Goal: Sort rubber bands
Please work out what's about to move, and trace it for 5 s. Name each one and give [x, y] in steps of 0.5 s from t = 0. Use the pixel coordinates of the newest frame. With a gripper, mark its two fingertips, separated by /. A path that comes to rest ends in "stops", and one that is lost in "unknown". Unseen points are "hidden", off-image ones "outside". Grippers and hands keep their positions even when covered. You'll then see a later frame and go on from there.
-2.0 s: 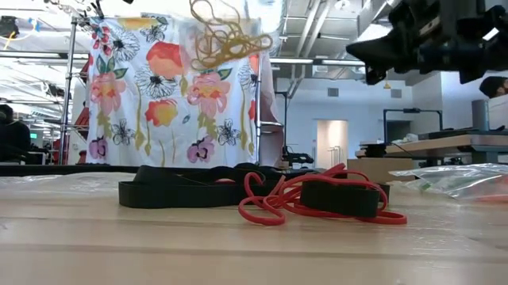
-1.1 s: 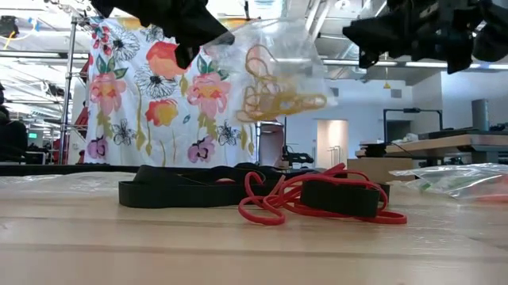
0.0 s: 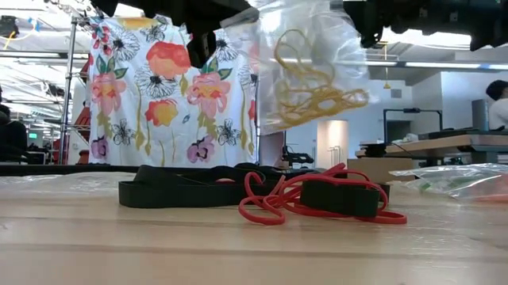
clear zip bag with yellow rubber bands: [304, 65] [303, 65] [302, 66] [300, 69] [297, 73] [295, 81] [300, 77] stops
robot's left gripper: [257, 16]/[257, 16] [258, 16]/[258, 16] [257, 16]/[257, 16] [257, 15]/[257, 15] [263, 24]/[263, 5] [322, 9]/outside [333, 9]/outside [323, 15]/outside [322, 17]/outside [324, 14]/[330, 3] [323, 17]/[329, 8]
robot's right gripper: outside/[333, 6] outside/[328, 4] outside/[329, 2] [331, 4]/[331, 4] [331, 9]/[331, 9] [329, 18]/[329, 18] [332, 19]/[332, 19] [333, 7]/[333, 8] stops

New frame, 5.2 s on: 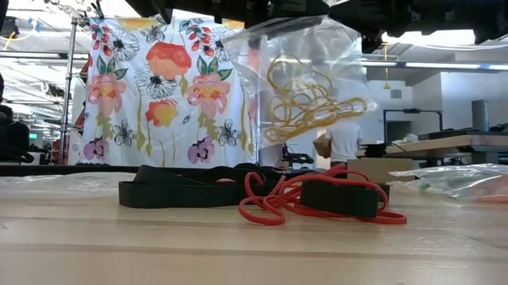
robot's left gripper: [322, 19]/[328, 9] [325, 15]/[325, 14] [324, 20]/[324, 20] [324, 22]/[324, 21] [318, 18]/[319, 17] [313, 15]/[313, 14] [313, 14]/[313, 13] [313, 14]/[313, 14] [313, 15]/[313, 15] [311, 21]/[311, 20] [307, 30]/[308, 30]
robot's right gripper: [330, 11]/[330, 11] [330, 12]/[330, 12] [330, 14]/[330, 14] [336, 14]/[336, 14] [353, 5]/[353, 5] outside/[355, 7] [332, 3]/[325, 24] [323, 9]/[320, 16] [323, 12]/[323, 12] [332, 16]/[332, 16] [335, 16]/[335, 16]

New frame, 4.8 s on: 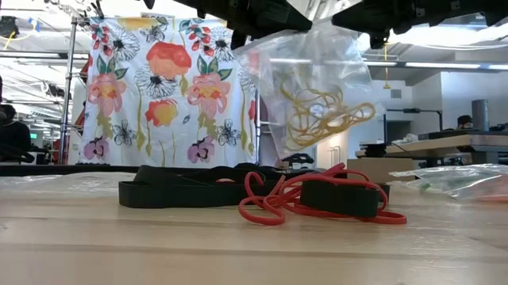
robot's left gripper: [307, 30]/[308, 30] [307, 32]/[307, 32] [309, 26]/[311, 23] [304, 21]/[316, 7] [312, 31]/[325, 17] [313, 33]/[326, 19] [314, 34]/[323, 25] [316, 31]/[325, 21] [317, 28]/[324, 20] [320, 26]/[321, 25] [305, 25]/[305, 24]

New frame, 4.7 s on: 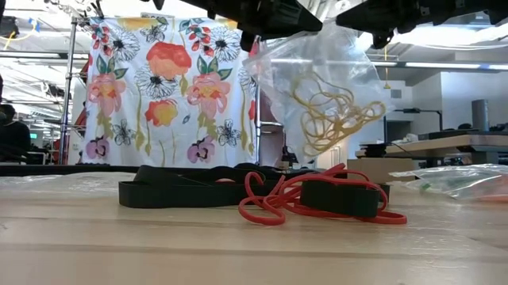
clear zip bag with yellow rubber bands: [316, 85] [310, 82] [303, 78] [304, 79] [304, 79] [349, 84] [417, 92] [486, 101] [494, 123] [486, 147] [478, 172]
robot's left gripper: [319, 30]/[320, 29] [290, 18]/[291, 16] [249, 28]/[250, 27] [258, 18]/[258, 17] [257, 23]/[257, 22] [256, 22]/[257, 21] [255, 23]/[256, 15] [221, 69]/[220, 67] [244, 31]/[244, 24] [256, 9]/[257, 1] [255, 12]/[255, 5]
robot's right gripper: [338, 19]/[338, 19] [338, 16]/[338, 16] [338, 16]/[338, 16] outside outside [304, 32]/[297, 43] [312, 41]/[312, 41] [455, 29]/[455, 29] outside [506, 149]/[506, 150] [498, 109]/[485, 118]

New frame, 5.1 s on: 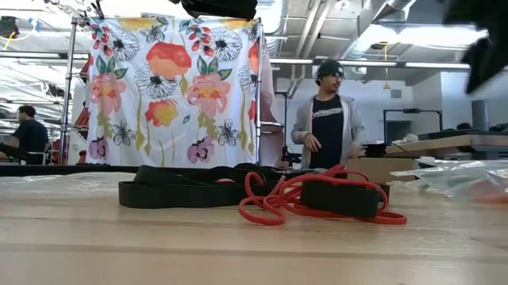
empty clear zip bag: [91, 183] [91, 183] [91, 183] [91, 183] [100, 176] [149, 138] [221, 116] [259, 103] [261, 100] [259, 97] [262, 101]
robot's left gripper: [255, 13]/[255, 5] [204, 79]/[203, 76] [95, 122]/[90, 127] [104, 170]/[101, 170] [94, 191]/[91, 192] [173, 84]/[173, 84] [232, 63]/[232, 63] [275, 38]/[275, 38] [270, 45]/[270, 45] [271, 43]/[271, 43] [275, 46]/[275, 46]
robot's right gripper: [486, 84]/[473, 97] outside/[375, 24] [339, 39]/[326, 56] [339, 39]/[326, 54] [336, 50]/[325, 63] [322, 45]/[316, 60] [287, 30]/[289, 53] [284, 47]/[286, 69] [282, 39]/[284, 61] [284, 51]/[286, 72] [287, 61]/[287, 64]

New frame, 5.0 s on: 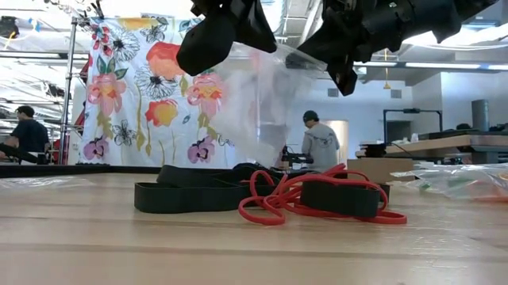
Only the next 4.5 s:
empty clear zip bag: [262, 101] [252, 109] [259, 109] [259, 107] [257, 104] [261, 105] [264, 103] [258, 100] [251, 95] [262, 104]
robot's left gripper: [275, 46]/[275, 46] [279, 49]/[278, 54] outside [293, 48]/[298, 38] [283, 62]/[287, 55] [265, 76]/[269, 71] [281, 60]/[281, 60] [277, 61]/[278, 61] [278, 60]/[278, 60] [285, 80]/[285, 79]
robot's right gripper: [287, 61]/[287, 64] [288, 71]/[288, 71] [294, 80]/[294, 80] [294, 75]/[294, 75] [294, 68]/[294, 68] [293, 66]/[293, 66] [295, 71]/[295, 71] [296, 70]/[300, 73] [301, 91]/[312, 100] [304, 93]/[304, 93]

